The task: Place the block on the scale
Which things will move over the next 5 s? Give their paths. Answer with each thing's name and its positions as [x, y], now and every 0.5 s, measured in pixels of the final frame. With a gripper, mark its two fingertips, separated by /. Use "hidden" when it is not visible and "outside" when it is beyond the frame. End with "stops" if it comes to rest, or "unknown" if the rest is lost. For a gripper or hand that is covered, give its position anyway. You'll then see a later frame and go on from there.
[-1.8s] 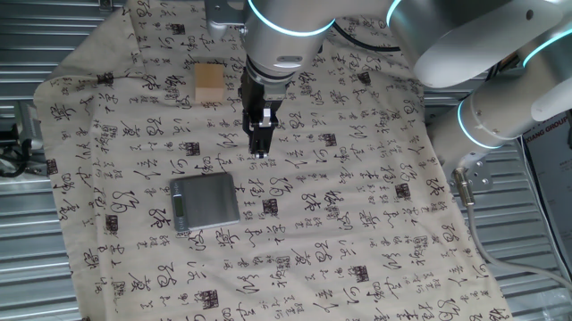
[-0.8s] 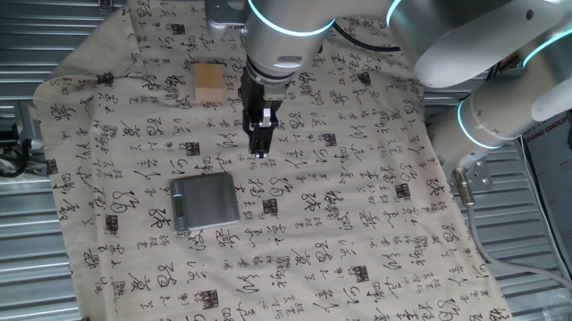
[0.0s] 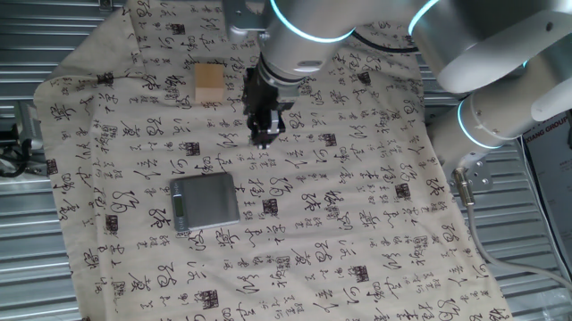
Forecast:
gripper: [254, 143]/[248, 111] [249, 132]/[247, 126] [249, 128]/[249, 128] [243, 128]/[243, 128] [237, 124]/[237, 124] [235, 117]/[235, 117] [234, 110]/[234, 110] [236, 100]/[236, 100] [235, 95]/[235, 95] stops

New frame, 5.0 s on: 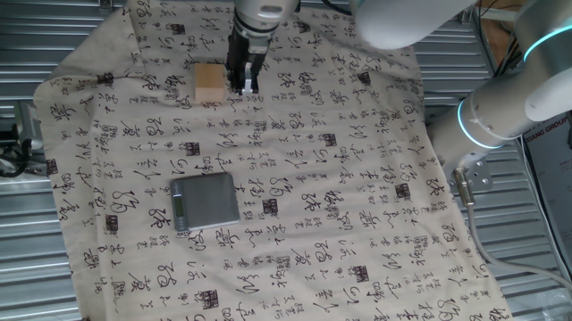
gripper: [235, 93]/[235, 93] [237, 89]/[237, 89] [237, 88]/[237, 88] [237, 89]/[237, 89] [237, 88]/[237, 88] [237, 88]/[237, 88] [237, 88]/[237, 88] [236, 88]/[236, 88] [232, 90]/[232, 90] [222, 89]/[222, 89] [219, 85]/[219, 85]

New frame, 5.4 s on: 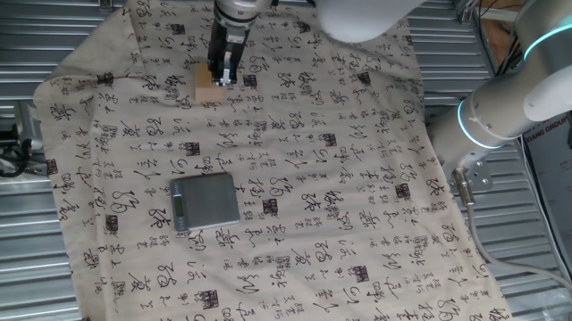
gripper: [216, 84]/[216, 84] [213, 88]/[212, 77] [210, 88]/[208, 72] [207, 84]/[204, 62] [206, 88]/[201, 56] [204, 88]/[200, 57] [201, 89]/[198, 58] [205, 90]/[202, 60] stops

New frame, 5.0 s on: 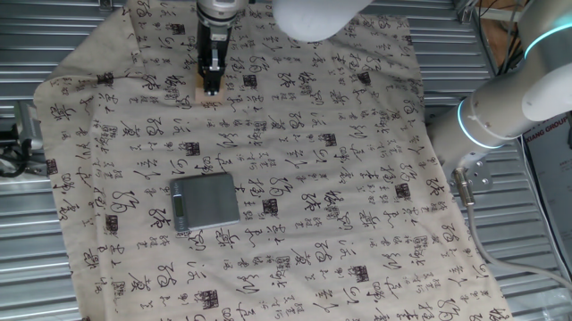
wooden block: [209, 83] [209, 83] [209, 83] [209, 83] [209, 83] [209, 82] [209, 81] [209, 78] [210, 76] [206, 85] [201, 94]
gripper: [208, 93]/[205, 64] [210, 94]/[207, 65] [210, 95]/[207, 66] [210, 95]/[207, 67] [209, 92]/[207, 71] [208, 92]/[207, 71] [209, 92]/[208, 70] [209, 89]/[208, 66] [210, 88]/[207, 66] [205, 98]/[200, 75] [203, 109]/[198, 85]

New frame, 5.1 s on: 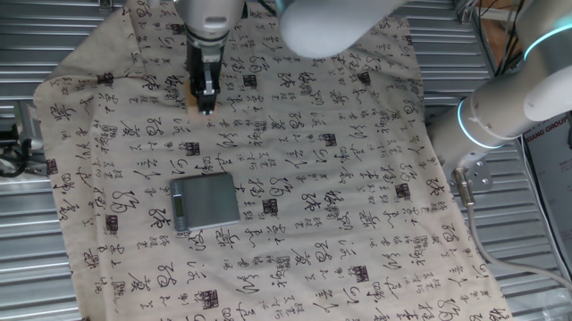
wooden block: [200, 96] [199, 109] [199, 116] [196, 122] [191, 128] [189, 130] stops
gripper: [203, 107]/[199, 83] [201, 122]/[196, 97] [203, 130]/[197, 105] [196, 137]/[190, 111] [193, 140]/[186, 115] stops

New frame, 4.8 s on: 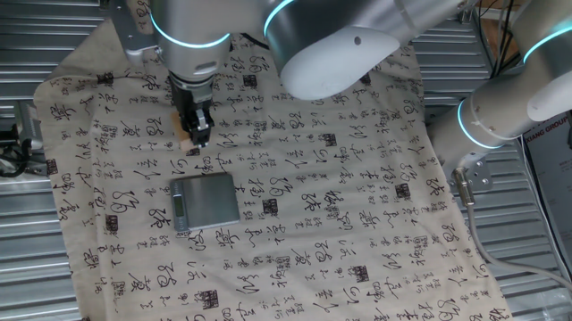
wooden block: [189, 130] [188, 135] [188, 141] [195, 154] [198, 164] [201, 173] [203, 183] [203, 188] [202, 189] stops
gripper: [196, 140]/[185, 115] [193, 145]/[184, 119] [193, 153]/[186, 127] [200, 165]/[193, 138] [202, 176]/[196, 148] [206, 183]/[200, 156] [209, 196]/[202, 168] [209, 199]/[203, 171] [208, 200]/[202, 172] stops

